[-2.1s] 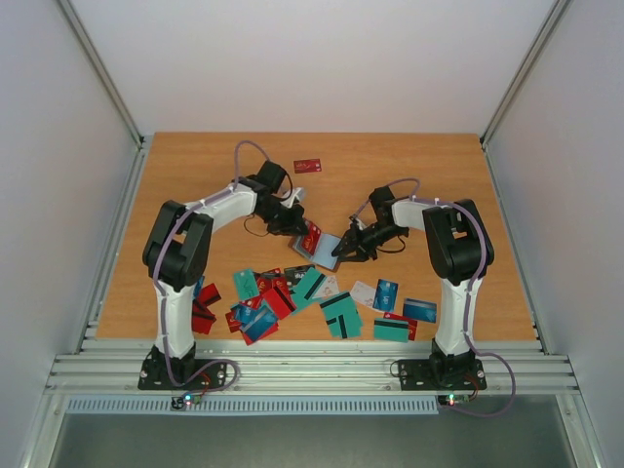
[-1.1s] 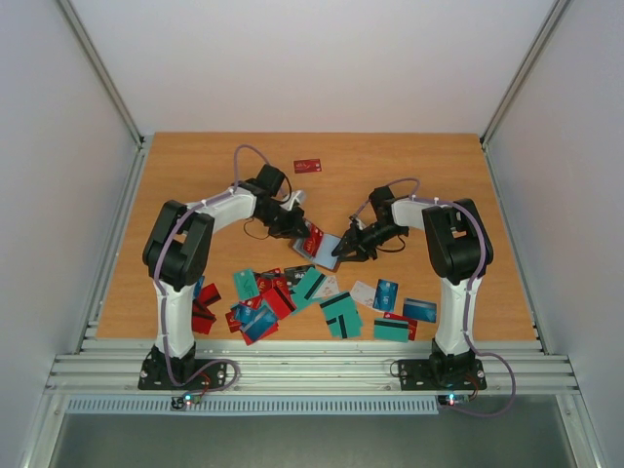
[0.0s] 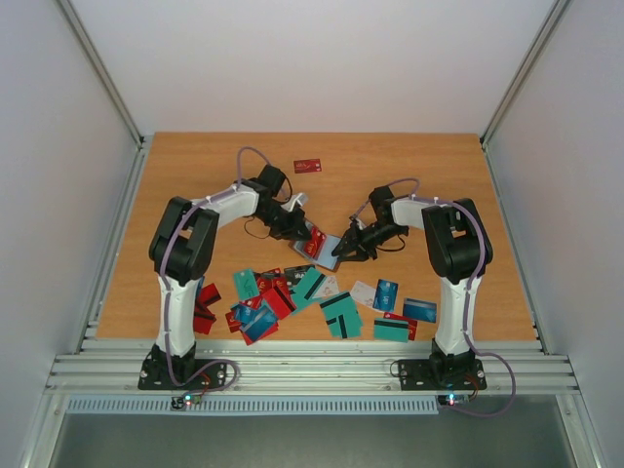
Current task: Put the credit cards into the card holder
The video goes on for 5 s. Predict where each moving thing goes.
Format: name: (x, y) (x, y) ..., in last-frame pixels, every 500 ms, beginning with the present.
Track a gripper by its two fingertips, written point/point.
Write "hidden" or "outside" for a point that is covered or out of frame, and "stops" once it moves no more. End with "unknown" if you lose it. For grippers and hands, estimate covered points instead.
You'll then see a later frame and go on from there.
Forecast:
red credit card: (315, 242) (317, 243) (319, 243) (324, 245) stops
robot's left gripper: (311, 239)/(311, 239) (313, 240)/(313, 240) (315, 240)/(315, 240) (320, 241)/(320, 241) (319, 245)/(319, 245) (320, 248)/(320, 248) (320, 248)/(322, 247) (319, 247)/(324, 246) (314, 248)/(324, 245) (313, 239)/(320, 237) (318, 244)/(321, 243)
robot's right gripper: (334, 257)/(338, 259) (333, 257)/(338, 259) (333, 257)/(338, 259) (333, 257)/(338, 259) (333, 256)/(338, 258) (333, 256)/(338, 258) (332, 254)/(337, 256) (334, 249)/(339, 251) (335, 244)/(341, 247) (338, 239)/(343, 241) (332, 235)/(338, 238)

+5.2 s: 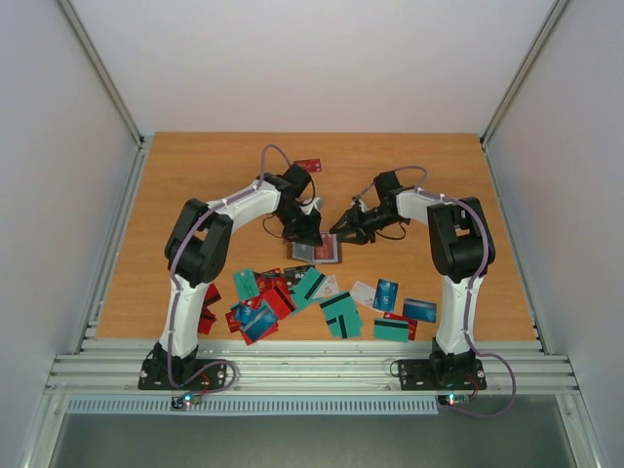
brown card holder with clear sleeves: (315, 248) (315, 248) (315, 248) (315, 248) (314, 249) (314, 249) (314, 249) (314, 249) (316, 249) (326, 250) (336, 247)
red credit card: (325, 247) (325, 247) (325, 247) (325, 247) (323, 246) (323, 246) (322, 246) (322, 246) (322, 245) (331, 249) (339, 247)
robot's left gripper: (320, 245)/(322, 245) (318, 247)/(318, 247) (317, 250)/(317, 250) (317, 250)/(317, 250) (316, 250)/(316, 250) (316, 251)/(316, 251) (316, 251)/(316, 251) (316, 251)/(316, 251) (316, 249)/(318, 249) (311, 231)/(317, 230) (297, 227)/(303, 226)
robot's right gripper: (331, 234)/(336, 238) (328, 239)/(334, 242) (328, 240)/(334, 243) (329, 242)/(335, 244) (326, 243)/(332, 245) (327, 247)/(330, 248) (325, 245)/(329, 246) (325, 246)/(328, 246) (325, 244)/(325, 244) (335, 249)/(335, 249) (346, 240)/(348, 239)

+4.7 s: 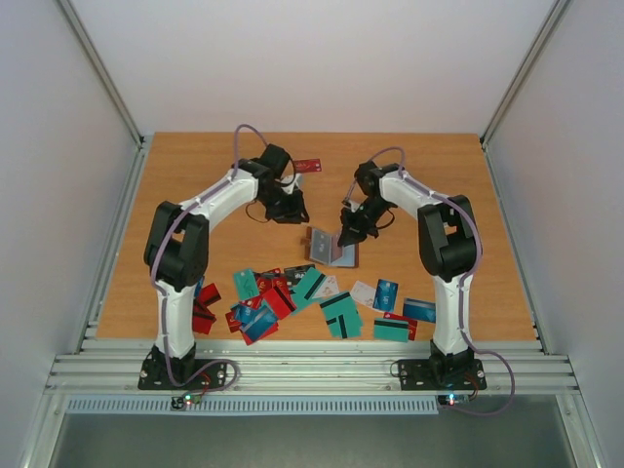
brown card holder with clear sleeves: (331, 249) (339, 247) (345, 245) stops
robot's left gripper: (302, 223)/(309, 221) (299, 232)/(304, 231) (301, 235)/(306, 235) (300, 239)/(305, 238) (289, 236)/(294, 236) (288, 258)/(294, 258) (294, 294)/(300, 295) (306, 318)/(313, 319) (326, 315)/(336, 317) (337, 301)/(346, 304) (337, 297)/(348, 303)
robot's right gripper: (340, 245)/(340, 245) (349, 239)/(351, 239) (338, 243)/(344, 242) (319, 238)/(328, 239) (319, 229)/(331, 230) (333, 257)/(348, 257) (350, 286)/(369, 288) (359, 310)/(377, 313) (356, 322)/(369, 325) (355, 337)/(367, 340) (359, 334)/(373, 337)

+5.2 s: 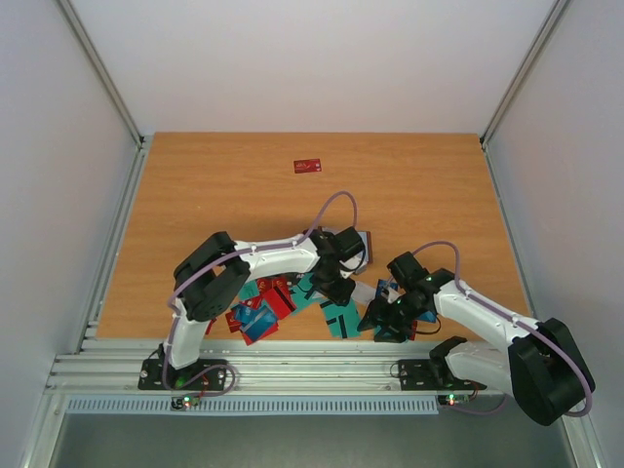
teal card with black stripe: (350, 325) (352, 330) (353, 334) (352, 334) (352, 334) (352, 334) (352, 334) (353, 333) (355, 332) (359, 306) (361, 276)
teal card with black stripe: (343, 325) (345, 331) (347, 335) (346, 335) (346, 335) (346, 335) (346, 335) (348, 334) (349, 334) (354, 334) (359, 334)
robot's left gripper: (338, 299)/(347, 306) (346, 308)/(353, 315) (345, 313)/(352, 319) (349, 315)/(355, 319) (346, 330)/(351, 333) (348, 331)/(352, 333) (348, 330)/(352, 332) (347, 329)/(352, 330) (343, 316)/(348, 318) (338, 293)/(346, 296) (305, 243)/(326, 247)
robot's right gripper: (359, 333)/(374, 336) (360, 336)/(376, 340) (360, 343)/(375, 348) (354, 340)/(366, 344) (352, 341)/(363, 344) (354, 345)/(365, 347) (351, 346)/(360, 347) (352, 344)/(354, 344) (357, 341)/(357, 341) (372, 336)/(372, 336) (363, 288)/(363, 288)

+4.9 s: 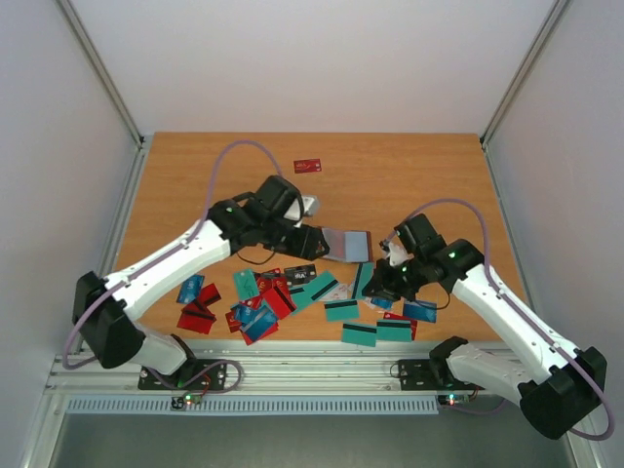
teal card with black stripe: (364, 281) (346, 228) (339, 205) (335, 202) (331, 217) (330, 239) (333, 243) stops
robot's left gripper: (308, 247)/(328, 252) (319, 220)/(333, 216) (330, 199)/(333, 196) (332, 192)/(332, 192) (327, 216)/(327, 216) (330, 234)/(330, 234) (341, 236)/(341, 236) (337, 242)/(337, 242) (337, 244)/(337, 244) (338, 246)/(338, 246) (334, 242)/(334, 242)
robot's right gripper: (364, 293)/(364, 293) (350, 239)/(350, 239) (341, 219)/(341, 219) (341, 213)/(342, 212) (368, 230)/(374, 232) (370, 241)/(376, 243) (365, 244)/(371, 246) (359, 247)/(364, 250) stops

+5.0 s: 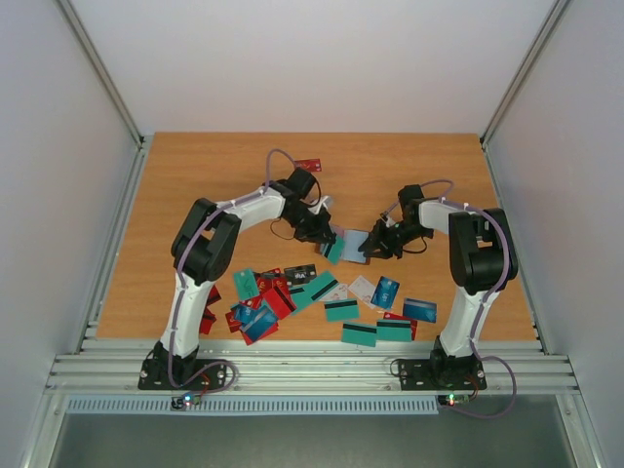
teal card with black stripe: (332, 248) (335, 246) (338, 244) (341, 241) (342, 239) (343, 237) (345, 238) stops
robot's left gripper: (334, 242)/(334, 242) (337, 240)/(337, 240) (341, 238)/(341, 238) (341, 234)/(341, 234) (343, 231)/(343, 231) (346, 231)/(346, 231) stops

